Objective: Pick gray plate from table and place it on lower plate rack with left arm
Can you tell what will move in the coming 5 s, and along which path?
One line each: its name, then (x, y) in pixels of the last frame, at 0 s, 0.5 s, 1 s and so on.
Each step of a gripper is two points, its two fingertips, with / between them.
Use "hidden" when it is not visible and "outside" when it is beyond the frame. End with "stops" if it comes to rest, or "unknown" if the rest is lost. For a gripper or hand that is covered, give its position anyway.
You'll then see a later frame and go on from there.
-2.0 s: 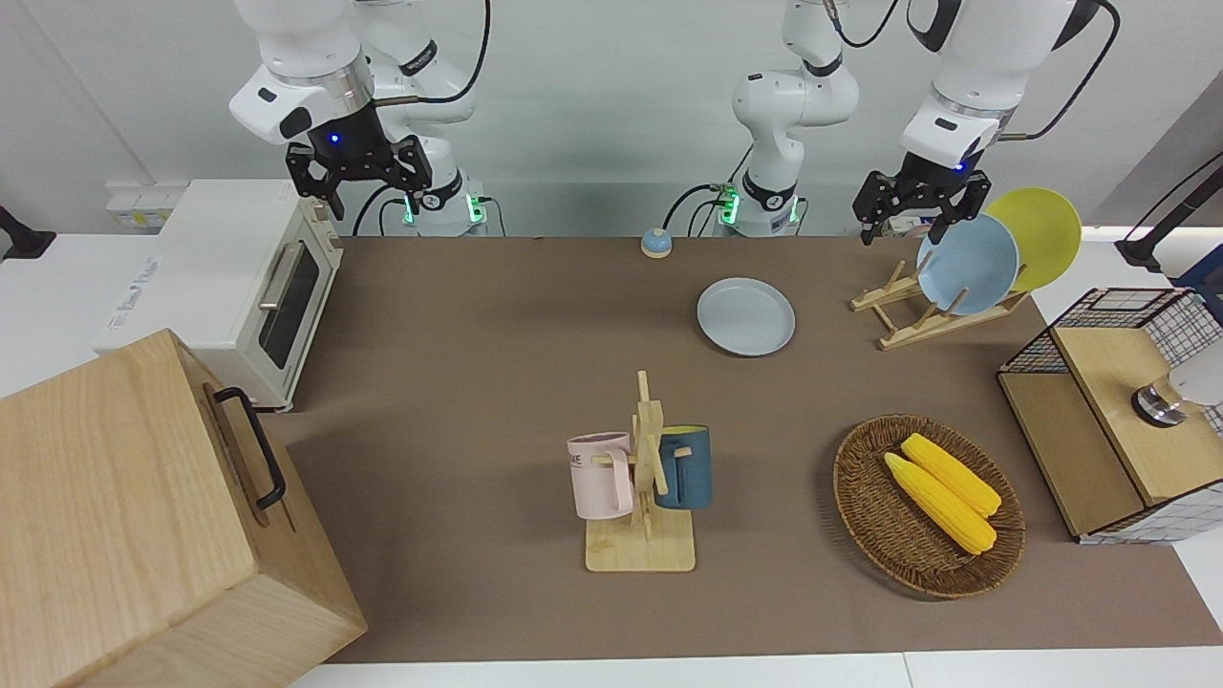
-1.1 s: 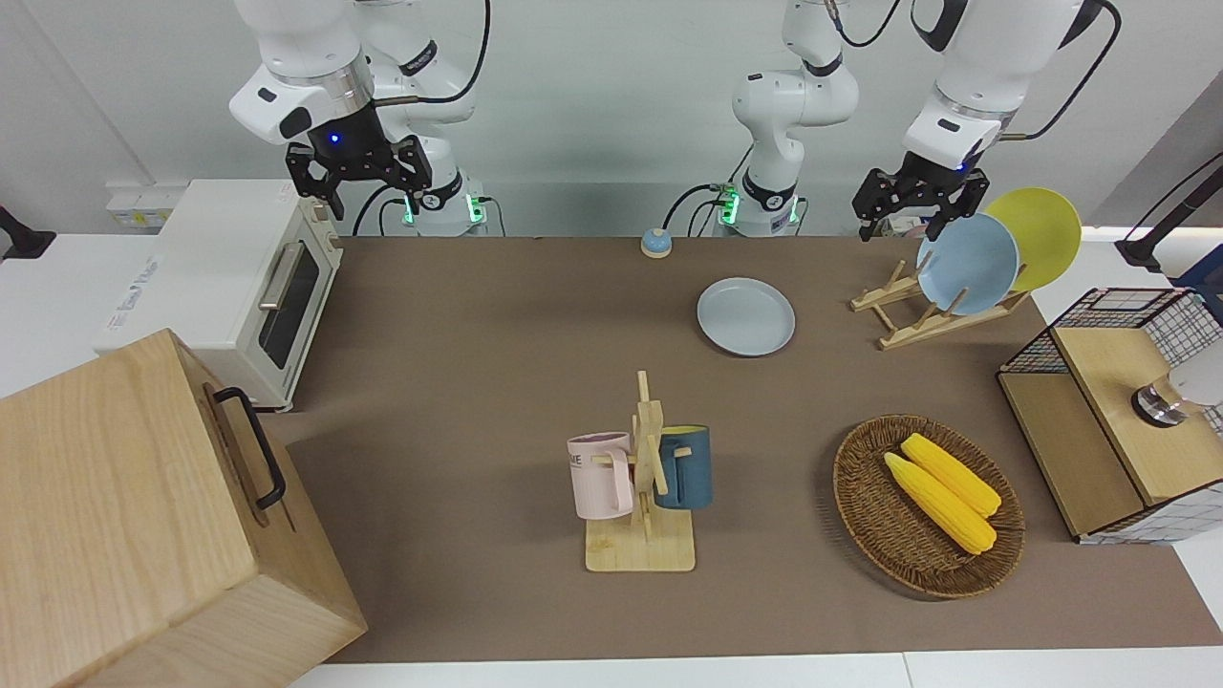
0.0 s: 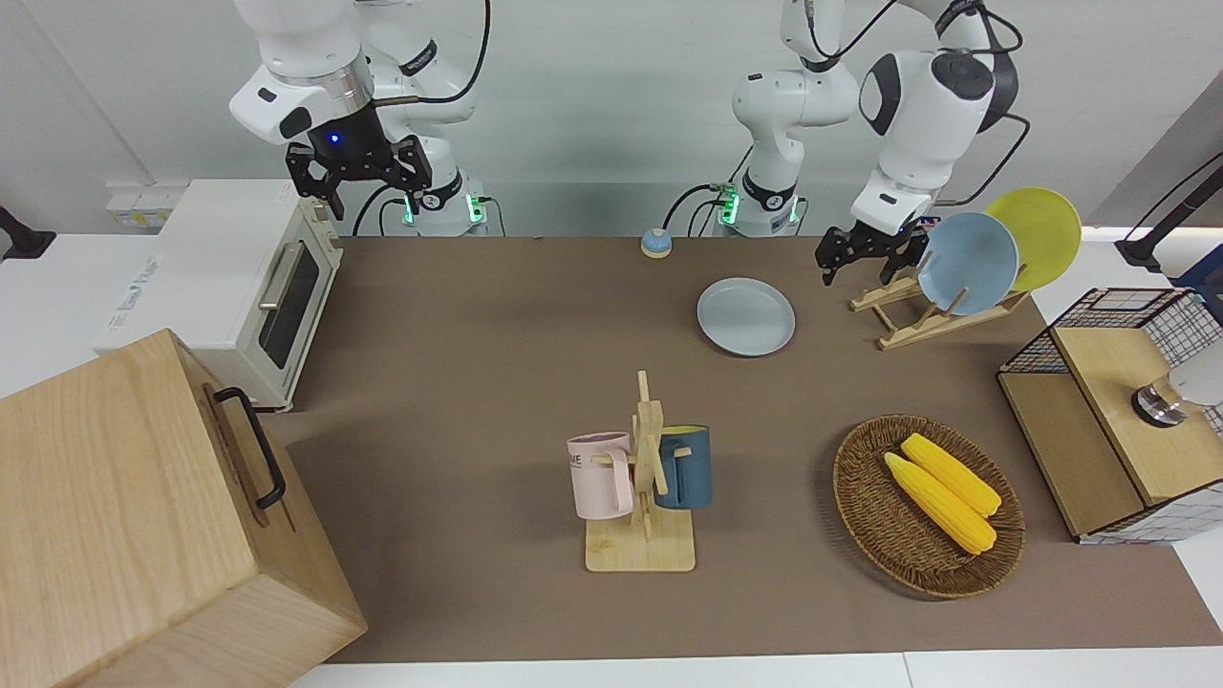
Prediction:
robot's left gripper: (828, 283)/(880, 282) (807, 303)/(856, 302) (787, 313)/(834, 311) (767, 320)/(812, 318) (757, 330)/(801, 328) (756, 335)/(797, 333) (770, 338)/(780, 338) (772, 337)/(775, 337) (775, 337)/(778, 337) (780, 329)/(783, 329) (789, 313)/(791, 313)

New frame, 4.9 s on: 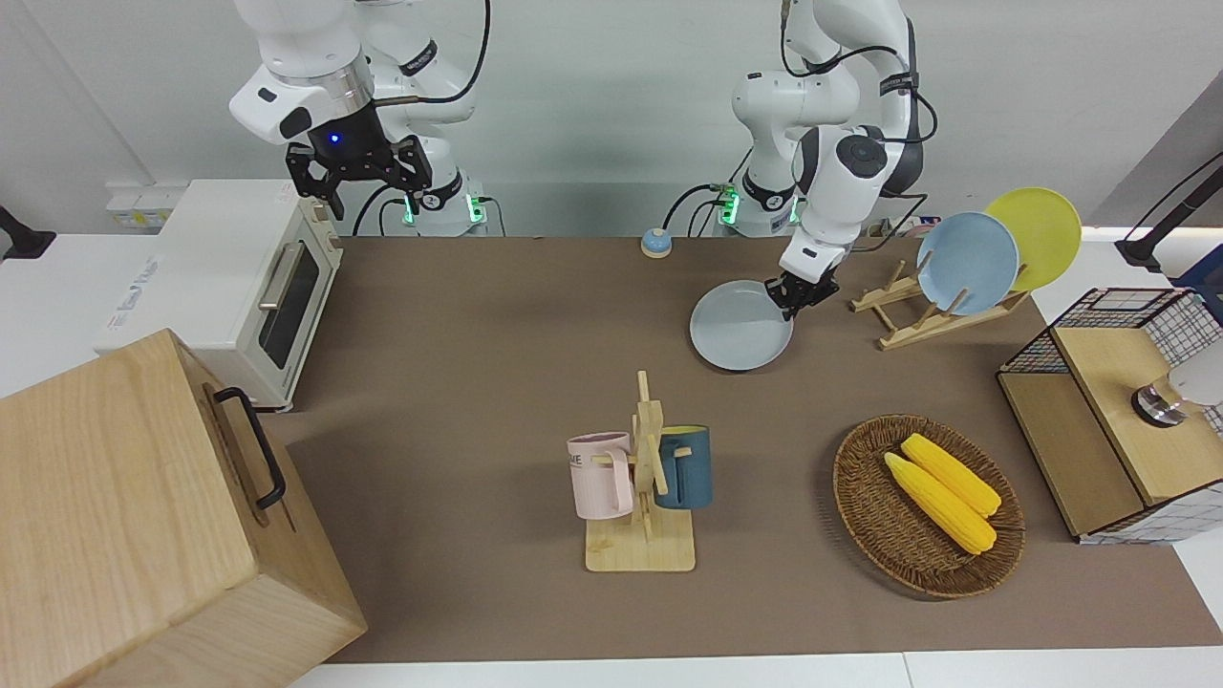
gray plate: (741, 325) (747, 309) (760, 290) (780, 268) (815, 254) (868, 248) (923, 245) (946, 249) (950, 260) (940, 272) (928, 282)
robot's left gripper: (787, 317)/(789, 317) (793, 301)/(795, 300) (808, 277)/(810, 277) (830, 250)/(832, 250) (862, 242)/(864, 242) (923, 220)/(925, 220) (979, 209)/(982, 208) (1003, 208)/(1005, 207) (999, 218)/(1002, 217) (981, 233)/(983, 232) (968, 243)/(969, 242)

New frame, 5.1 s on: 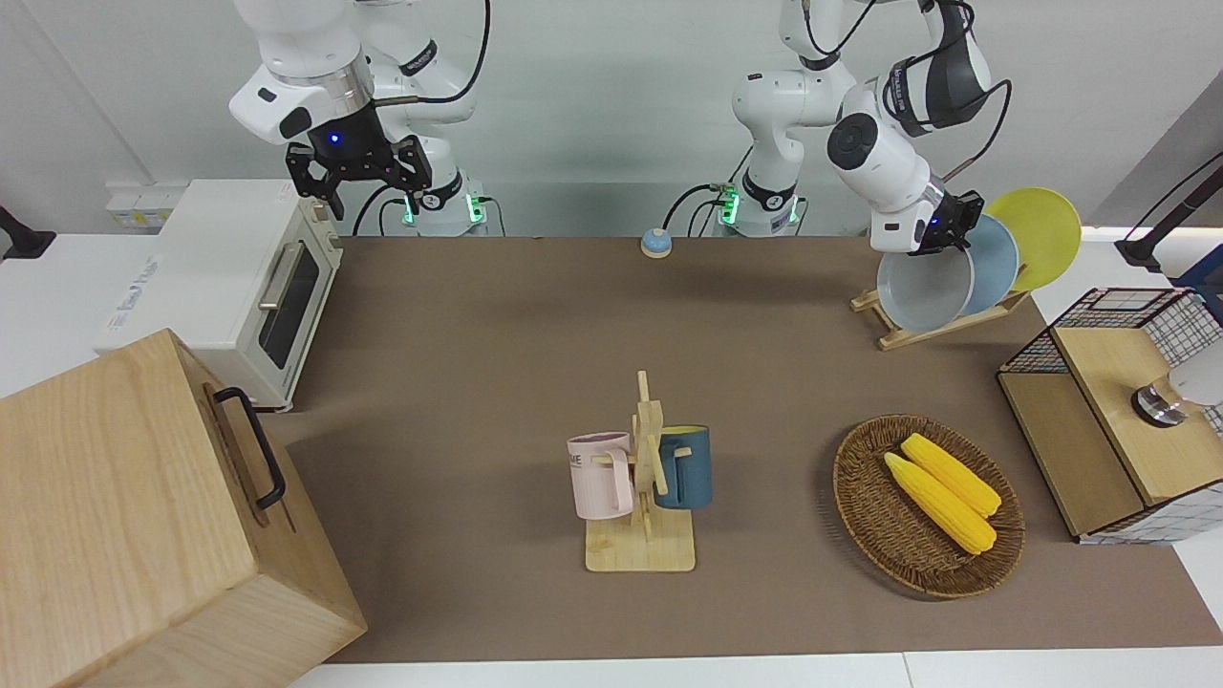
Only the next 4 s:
robot's left gripper: (963, 244)/(965, 243) (954, 251)/(956, 249) (948, 256)/(955, 250) (927, 267)/(970, 233) (915, 272)/(962, 238) (879, 297)/(929, 264) (841, 269)/(893, 247) (816, 247)/(875, 240) (817, 237)/(879, 234)

